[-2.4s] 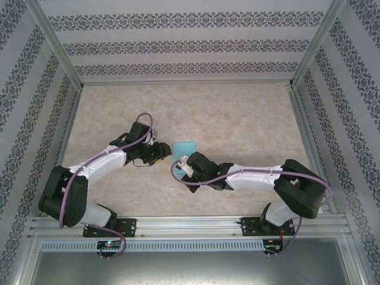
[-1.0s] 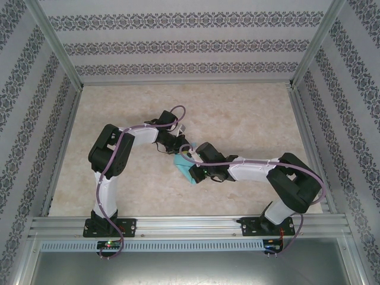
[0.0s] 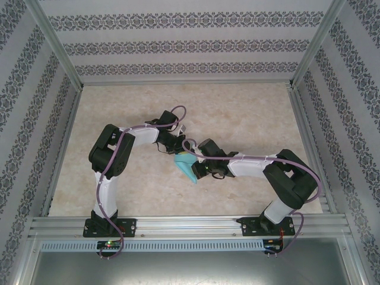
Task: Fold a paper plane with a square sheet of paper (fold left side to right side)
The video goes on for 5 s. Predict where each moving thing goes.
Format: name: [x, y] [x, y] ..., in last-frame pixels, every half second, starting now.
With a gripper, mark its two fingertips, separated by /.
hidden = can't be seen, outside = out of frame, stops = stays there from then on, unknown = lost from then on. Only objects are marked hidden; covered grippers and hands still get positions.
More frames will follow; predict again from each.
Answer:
robot's left gripper: [188, 152]/[190, 152] [188, 152]/[190, 152] [188, 152]/[190, 152] [188, 152]/[190, 152] [188, 152]/[190, 152] [187, 148]/[192, 146] [184, 149]/[185, 149] [186, 160]/[188, 160] [184, 165]/[185, 165] [182, 168]/[184, 167] [182, 168]/[183, 168]

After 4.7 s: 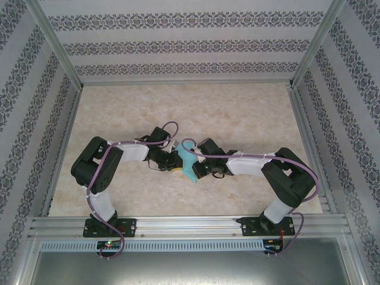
robot's left gripper: [182, 168]/[183, 168] [182, 169]/[183, 168] [182, 169]/[183, 168] [182, 169]/[183, 168] [182, 168]/[183, 168] [182, 168]/[183, 168] [182, 169]/[183, 168] [182, 169]/[183, 169] [182, 169]/[183, 168] [182, 164]/[184, 163] [189, 173]/[190, 173]
robot's right gripper: [195, 170]/[195, 170] [197, 166]/[202, 164] [188, 172]/[190, 171] [187, 175]/[189, 175] [189, 179]/[191, 179] [190, 180]/[192, 180] [193, 182]/[194, 182] stops

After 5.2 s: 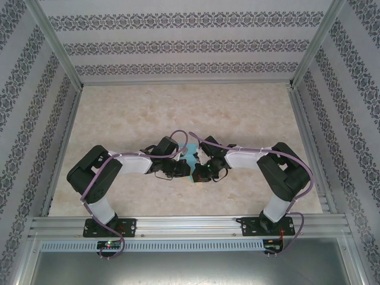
robot's left gripper: [190, 174]/[191, 174] [190, 175]/[190, 175] [185, 169]/[185, 169] [175, 161]/[176, 161] [166, 151]/[171, 150] [165, 164]/[173, 159] [173, 167]/[182, 161] [180, 165]/[188, 160] [186, 161]/[191, 158] [187, 158]/[191, 156] [188, 158]/[191, 155]
robot's right gripper: [195, 182]/[195, 182] [195, 182]/[195, 182] [195, 182]/[195, 182] [195, 182]/[195, 182] [198, 181]/[201, 181] [196, 163]/[204, 162] [198, 166]/[198, 166] [199, 164]/[200, 164] [204, 164]/[212, 161] [199, 179]/[207, 173] [193, 177]/[201, 171]

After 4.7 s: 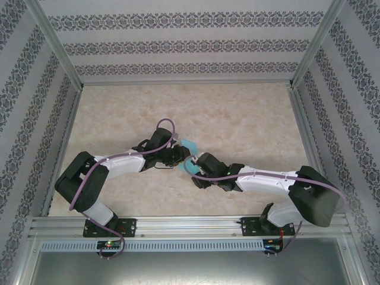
robot's left gripper: [187, 158]/[191, 156] [187, 157]/[190, 155] [185, 158]/[190, 155] [174, 156]/[184, 149] [172, 163]/[179, 159] [183, 162]/[189, 158] [185, 163]/[192, 159] stops
robot's right gripper: [196, 178]/[204, 172] [194, 176]/[201, 171] [197, 175]/[199, 173] [196, 177]/[197, 176] [198, 177]/[198, 177] [199, 177]/[200, 177] [199, 175]/[200, 175] [198, 175]/[199, 175] [197, 176]/[199, 175] [197, 169]/[202, 167] [194, 165]/[198, 165]

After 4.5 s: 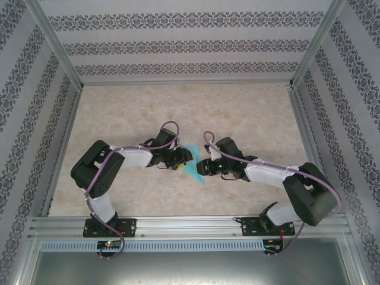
robot's left gripper: [186, 164]/[192, 160] [186, 164]/[192, 160] [186, 164]/[192, 160] [186, 164]/[192, 160] [186, 164]/[192, 160] [186, 164]/[192, 160] [186, 164]/[192, 160] [187, 158]/[192, 156] [195, 154]/[197, 153] [194, 157]/[196, 156] [193, 159]/[194, 158]

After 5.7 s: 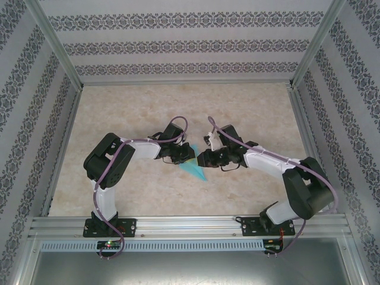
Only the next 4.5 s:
robot's left gripper: [193, 159]/[194, 158] [193, 159]/[194, 158] [193, 159]/[194, 158] [193, 159]/[194, 158] [193, 159]/[194, 158] [193, 159]/[194, 158] [193, 159]/[194, 158] [193, 159]/[194, 158] [193, 153]/[195, 152] [199, 165]/[199, 165]
robot's right gripper: [197, 163]/[199, 163] [193, 173]/[195, 174] [194, 176]/[197, 177] [195, 178]/[198, 178] [198, 180]/[201, 181] [201, 183]/[204, 183] [205, 181]/[205, 181] [202, 178]/[202, 178] stops

